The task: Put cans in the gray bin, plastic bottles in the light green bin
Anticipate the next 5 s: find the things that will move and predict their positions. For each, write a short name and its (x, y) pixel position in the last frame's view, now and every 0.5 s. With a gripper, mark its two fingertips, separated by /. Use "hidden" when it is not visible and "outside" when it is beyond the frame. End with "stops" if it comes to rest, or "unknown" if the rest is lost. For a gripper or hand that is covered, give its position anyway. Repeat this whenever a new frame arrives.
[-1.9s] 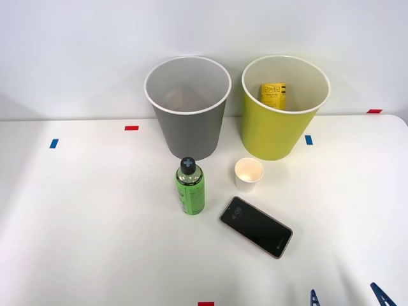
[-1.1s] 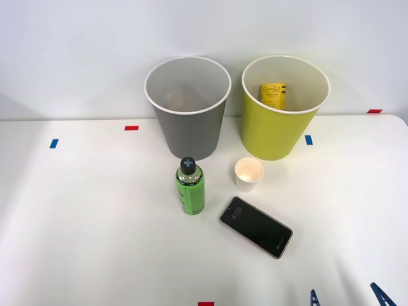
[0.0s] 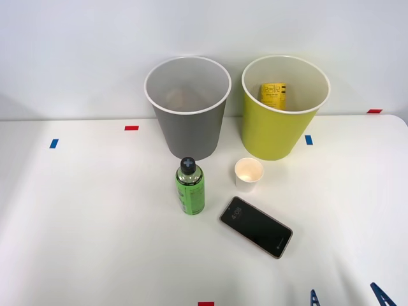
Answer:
robot's right gripper: (316, 293)/(371, 287) (316, 293)/(371, 287) (316, 293)/(371, 287) (316, 293)/(371, 287) (316, 293)/(371, 287) (316, 293)/(371, 287) (316, 293)/(371, 287) (309, 295)/(362, 288) (286, 291)/(334, 270) (249, 259)/(290, 230) (232, 246)/(270, 217)

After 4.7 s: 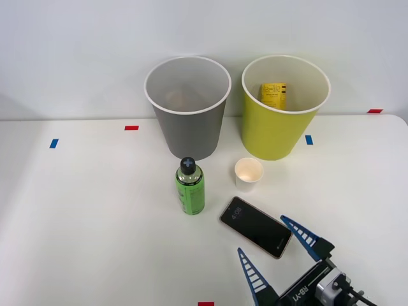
green-labeled plastic bottle: (190, 187) (190, 187) (190, 187) (190, 187) (190, 187) (190, 187) (193, 187) (198, 176) (207, 153) (237, 101) (270, 49)
robot's right gripper: (241, 250)/(280, 219) (221, 235)/(260, 207) (201, 221)/(237, 193) (181, 201)/(215, 174) (172, 193)/(205, 167) (167, 190)/(200, 163) (179, 180)/(191, 169) (184, 174)/(189, 170) (192, 146)/(198, 141) (220, 90)/(227, 86) (261, 25)/(269, 23)

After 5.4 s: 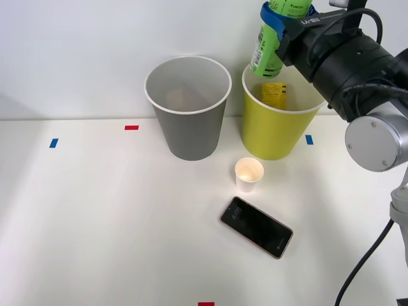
green-labeled plastic bottle: (282, 24) (281, 17) (275, 19) (270, 51) (266, 82) (263, 107) stops
yellow-labeled plastic bottle: (272, 108) (272, 108) (272, 108) (277, 109) (283, 109) (287, 109) stops
robot's right gripper: (273, 2)/(281, 1) outside (262, 6)/(281, 2) (248, 14)/(291, 4) (264, 60)/(310, 43) (286, 108)/(333, 93) (289, 173)/(333, 165) (293, 195)/(336, 192) (293, 198)/(338, 195) (298, 206)/(346, 203) (314, 243)/(367, 240)

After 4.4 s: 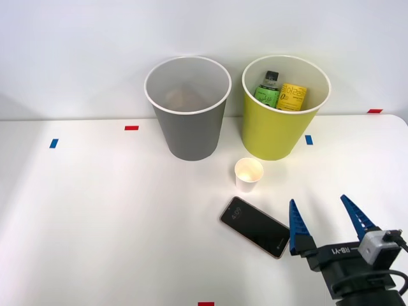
robot's right gripper: (295, 202)/(342, 198) (310, 232)/(362, 229) (313, 283)/(370, 279) (295, 305)/(349, 298) outside/(347, 303) stops

